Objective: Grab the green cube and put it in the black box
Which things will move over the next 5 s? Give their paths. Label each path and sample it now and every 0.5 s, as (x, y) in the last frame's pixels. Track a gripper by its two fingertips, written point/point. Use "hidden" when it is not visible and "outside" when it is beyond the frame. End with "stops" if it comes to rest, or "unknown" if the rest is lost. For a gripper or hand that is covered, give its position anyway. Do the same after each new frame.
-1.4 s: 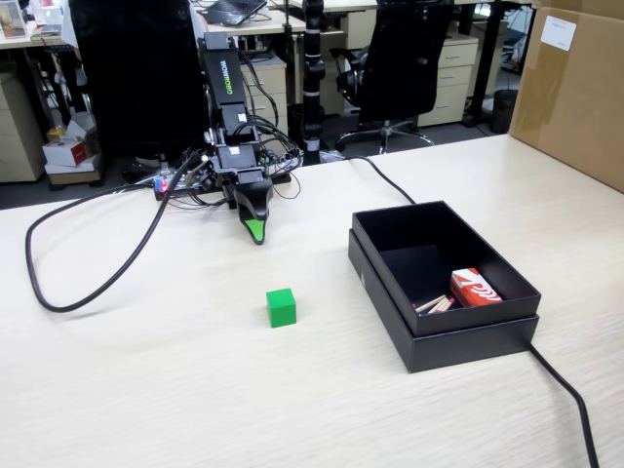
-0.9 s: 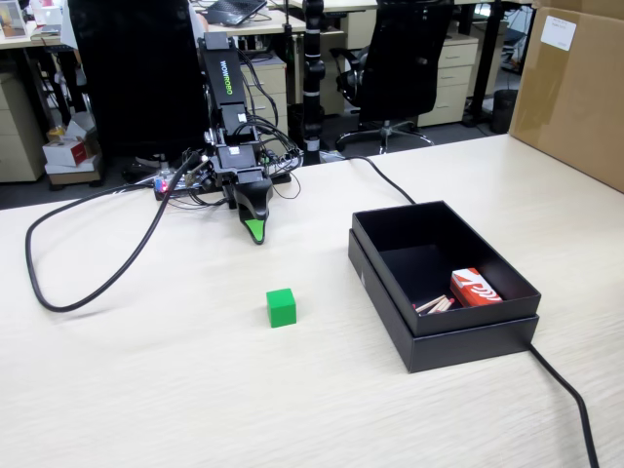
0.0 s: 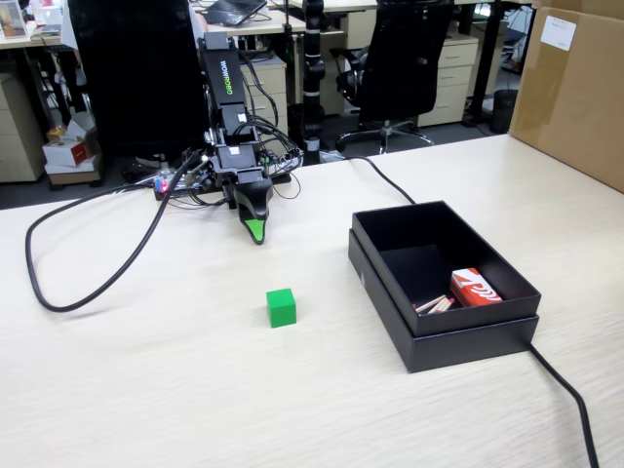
black robot gripper: (259, 243)/(263, 218) (259, 243)/(263, 218) (259, 243)/(263, 218) (259, 243)/(263, 218) (259, 243)/(265, 220) (257, 242)/(265, 222) (262, 231)/(274, 229) (276, 257)/(292, 267) (276, 278)/(292, 296) (277, 294)/(291, 316) (282, 299)/(293, 320)

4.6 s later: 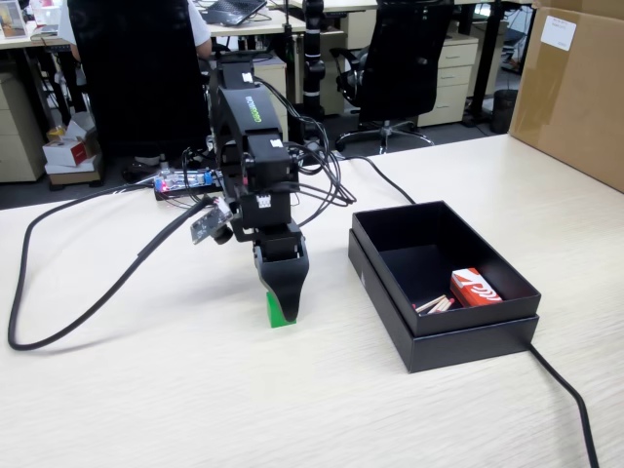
green cube: (281, 307) (288, 292) (339, 244) (399, 215) (398, 235) (398, 254) (398, 265) stops
black robot gripper: (277, 297)/(291, 320) (285, 291)/(295, 312) (332, 245)/(348, 260) (389, 209)/(415, 214) (386, 204)/(415, 201) (384, 199)/(416, 187) (366, 202)/(395, 185) (324, 217)/(343, 199) (282, 233)/(291, 213) (257, 244)/(258, 214) (257, 244)/(258, 214)

